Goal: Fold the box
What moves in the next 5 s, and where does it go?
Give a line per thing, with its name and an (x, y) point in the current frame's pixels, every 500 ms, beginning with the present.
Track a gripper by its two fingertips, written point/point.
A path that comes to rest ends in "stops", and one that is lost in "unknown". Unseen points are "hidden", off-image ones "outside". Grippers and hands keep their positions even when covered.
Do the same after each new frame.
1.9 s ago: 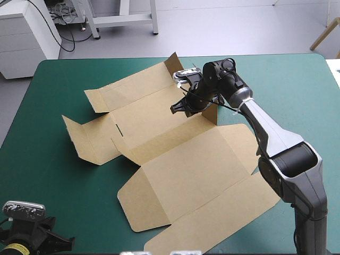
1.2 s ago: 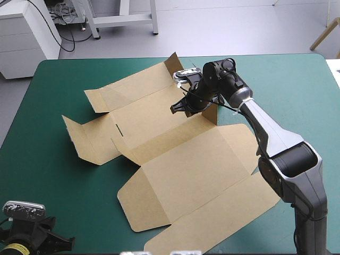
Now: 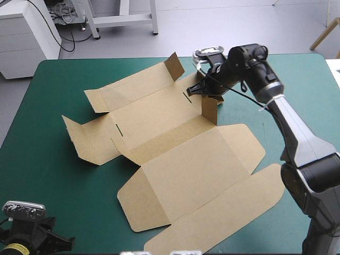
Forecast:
brown cardboard box: (177, 156) (177, 156) (177, 156) (177, 156) (177, 156) (177, 156) (177, 156) (178, 157) (174, 161) (166, 169) (158, 178)
left gripper: (50, 220)/(53, 222) (50, 220)/(53, 222) (50, 220)/(53, 222) (50, 220)/(53, 222) (50, 220)/(53, 222) (50, 220)/(53, 222) (50, 220)/(53, 222) (50, 219)/(53, 222) (50, 217)/(54, 220) (52, 214)/(55, 216) (53, 211)/(56, 213)
right gripper: (209, 96)/(207, 92) (250, 110)/(245, 101) (244, 114)/(237, 99) (235, 110)/(227, 94) (221, 105)/(214, 90) (212, 107)/(205, 97) (209, 112)/(205, 105) (209, 114)/(208, 110) (200, 116)/(200, 113) (183, 120)/(183, 117) (165, 124)/(165, 120)

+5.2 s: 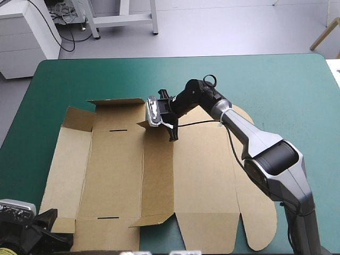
left gripper: (53, 210)/(56, 212) (54, 210)/(57, 212) (54, 211)/(57, 213) (54, 212)/(58, 215) (55, 214)/(58, 216) (57, 212)/(60, 214) (60, 210)/(63, 212) (60, 192)/(64, 194) (60, 152)/(63, 155) (39, 136)/(42, 139) (9, 143)/(10, 147)
right gripper: (162, 124)/(162, 121) (163, 125)/(163, 118) (177, 129)/(178, 113) (240, 153)/(239, 139) (302, 177)/(301, 166) (295, 193)/(295, 181) (289, 209)/(290, 197) (286, 215)/(287, 203) stops

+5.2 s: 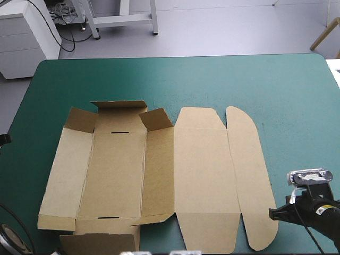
brown cardboard box: (158, 180) (158, 180) (158, 180) (158, 180) (158, 180) (158, 180) (160, 180) (165, 180) (173, 175) (187, 173) (200, 176)
left gripper: (0, 148)/(0, 152) (17, 167)/(16, 171) (31, 167)/(25, 175) (61, 186)/(54, 190) (84, 188)/(68, 192) (79, 189)/(71, 191) (74, 189)/(72, 191) (82, 172)/(80, 174) (112, 143)/(109, 144) (148, 109)/(146, 110) (174, 110)/(174, 112)

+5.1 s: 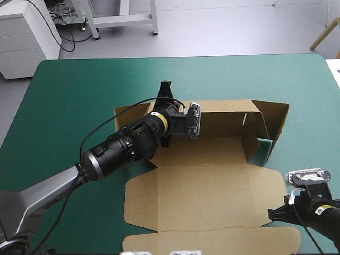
left gripper: (179, 110)/(179, 113) (175, 101)/(175, 103) (178, 104)/(178, 106) (180, 107)/(180, 109) (176, 107)/(176, 109) stops
right gripper: (285, 215)/(285, 202) (285, 215)/(285, 202) (281, 214)/(279, 199) (278, 212)/(273, 194) (287, 154)/(281, 136) (278, 92)/(279, 75) (270, 101)/(271, 84) (268, 122)/(267, 105) (267, 143)/(264, 127) (264, 151)/(254, 138) (251, 150)/(242, 140)

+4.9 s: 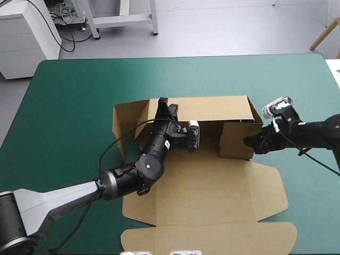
brown cardboard box: (199, 176) (198, 175) (196, 176) (195, 178) (193, 181) (194, 179) (196, 177) (197, 174) (202, 175) (209, 176) (212, 177)
left gripper: (175, 107)/(175, 109) (174, 106)/(174, 108) (172, 105)/(172, 107) (168, 104)/(170, 113) (163, 103)/(168, 121) (136, 91)/(151, 112) (107, 79)/(130, 101) (73, 68)/(106, 90) (35, 89)/(64, 101) (33, 104)/(55, 114) (35, 109)/(51, 121)
right gripper: (253, 150)/(244, 140) (240, 153)/(231, 139) (240, 151)/(238, 135) (241, 148)/(239, 136) (241, 145)/(240, 137) (243, 141)/(242, 135) (246, 137)/(244, 132) (248, 132)/(246, 129) (240, 122)/(237, 120) (233, 113)/(230, 112) (238, 105)/(233, 103)

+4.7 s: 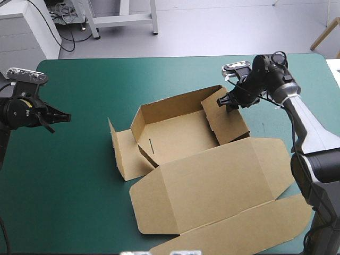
brown cardboard box: (212, 177) (212, 177) (212, 177) (212, 177) (212, 176) (213, 174) (215, 150) (195, 151) (174, 154) (158, 167) (163, 171)
left gripper: (35, 107)/(55, 117) (34, 110)/(50, 122) (36, 114)/(50, 129) (39, 115)/(52, 131) (42, 117)/(54, 133) (55, 118)/(64, 133) (78, 109)/(85, 119) (93, 105)/(96, 112) (108, 101)/(107, 105) (111, 103)/(105, 110) (115, 117)/(104, 123)
right gripper: (231, 110)/(228, 110) (241, 102)/(235, 101) (243, 101)/(234, 101) (239, 108)/(232, 108) (234, 114)/(229, 115) (235, 110)/(231, 111) (257, 89)/(253, 87) (236, 93)/(232, 91) (213, 97)/(209, 96) (190, 106)/(185, 105) (189, 108)/(184, 108)

